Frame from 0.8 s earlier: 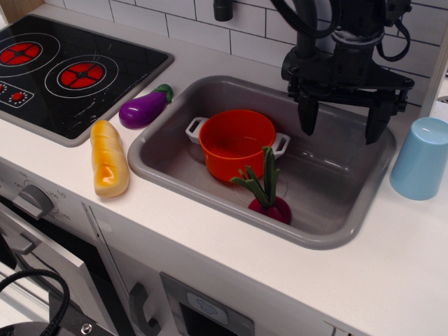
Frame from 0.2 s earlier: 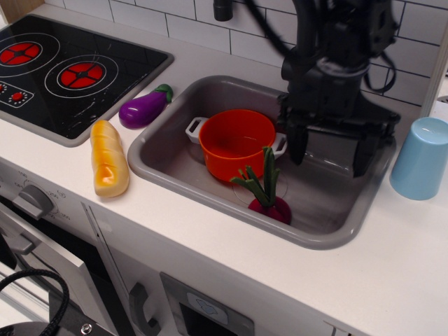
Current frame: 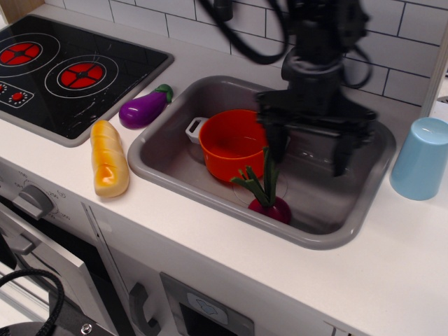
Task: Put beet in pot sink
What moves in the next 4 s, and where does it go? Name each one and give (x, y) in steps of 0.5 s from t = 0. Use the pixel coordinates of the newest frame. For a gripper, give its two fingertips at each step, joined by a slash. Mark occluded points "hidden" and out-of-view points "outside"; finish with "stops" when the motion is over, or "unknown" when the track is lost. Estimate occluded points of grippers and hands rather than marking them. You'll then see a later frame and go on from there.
toy beet with green leaves: (266, 196) (266, 196) (267, 197) (265, 191) (251, 155) (236, 119) (230, 123) (227, 135) (228, 143)
black robot gripper: (277, 162)/(338, 175) (248, 166)/(305, 181) (239, 176)/(284, 189) (252, 184)/(277, 190) (238, 142)/(257, 147) (224, 101)/(236, 104) (218, 105)/(229, 107) (217, 118)/(228, 119) (215, 118)/(241, 119)

